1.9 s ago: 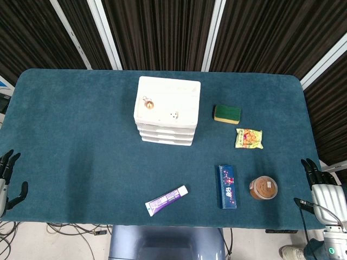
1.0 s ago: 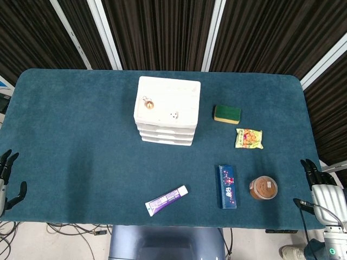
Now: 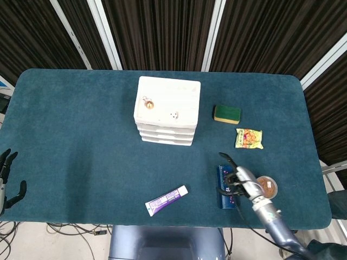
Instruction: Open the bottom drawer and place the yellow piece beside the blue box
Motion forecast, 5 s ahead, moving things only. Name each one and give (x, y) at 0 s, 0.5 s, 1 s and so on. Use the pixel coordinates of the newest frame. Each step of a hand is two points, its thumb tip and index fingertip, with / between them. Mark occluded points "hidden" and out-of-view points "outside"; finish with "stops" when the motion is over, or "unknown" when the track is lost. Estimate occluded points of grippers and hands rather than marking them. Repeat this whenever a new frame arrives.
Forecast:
right robot hand: (218, 188)/(219, 153) (186, 177)/(188, 149) (167, 171)/(170, 145) (160, 163)/(164, 139) (159, 158)/(164, 136) (157, 157)/(162, 135) (156, 156)/(160, 135) (154, 156)/(158, 135) (153, 156)/(157, 135) (152, 157)/(157, 136) (151, 159)/(155, 137)

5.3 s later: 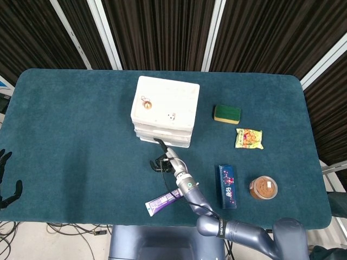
clear plastic drawer: (164, 138) (163, 139) (161, 141) (160, 144) (159, 146) (158, 149) (157, 152) stops
small yellow wrapped candy: hidden (161, 135) (161, 137) (160, 141) (159, 144) (158, 148) (157, 152) stops
small white die: (171, 117) (171, 117) (171, 117) (171, 117) (171, 117) (171, 117) (170, 119) (167, 122) (164, 123) stops
right robot hand: (151, 161)/(154, 139) (151, 165)/(153, 143) (150, 169)/(151, 147) (150, 174)/(150, 151) (149, 178)/(148, 155) (148, 183)/(147, 160) (147, 188)/(145, 165) (148, 190)/(145, 168) (149, 192)/(145, 167) (153, 187)/(146, 155) (163, 170)/(151, 139)

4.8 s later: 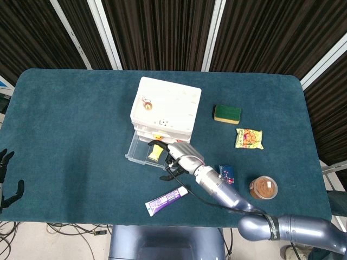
right robot hand: (160, 178)/(149, 144) (165, 162)/(152, 136) (161, 165)/(149, 140) (162, 164)/(150, 140) (159, 165)/(147, 144) (157, 164)/(146, 144) (156, 164)/(145, 146) (154, 162)/(144, 148) (153, 161)/(144, 147) (152, 160)/(145, 147) (152, 160)/(147, 146)

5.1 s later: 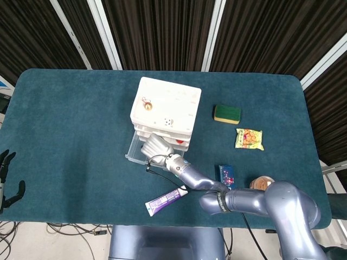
right robot hand: (152, 160)/(147, 146) (152, 160)/(151, 145) (153, 159)/(153, 145) (153, 159)/(155, 146) (153, 159)/(155, 147) (153, 159)/(154, 148) (152, 159)/(154, 148) (154, 158)/(155, 147) (159, 156)/(158, 145) (187, 159)/(186, 147) (208, 161)/(208, 149)

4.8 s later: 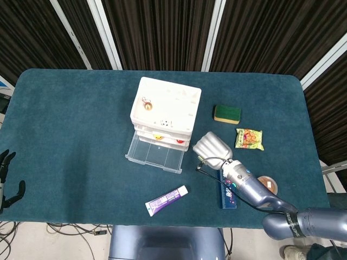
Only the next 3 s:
small yellow wrapped candy: (205, 158) (217, 154) (220, 157) stops
right robot hand: (204, 162)/(204, 150) (215, 159)/(215, 148) (217, 159)/(218, 147) (218, 156)/(219, 139) (236, 147)/(238, 123) (277, 154)/(284, 122) (301, 175)/(313, 138)

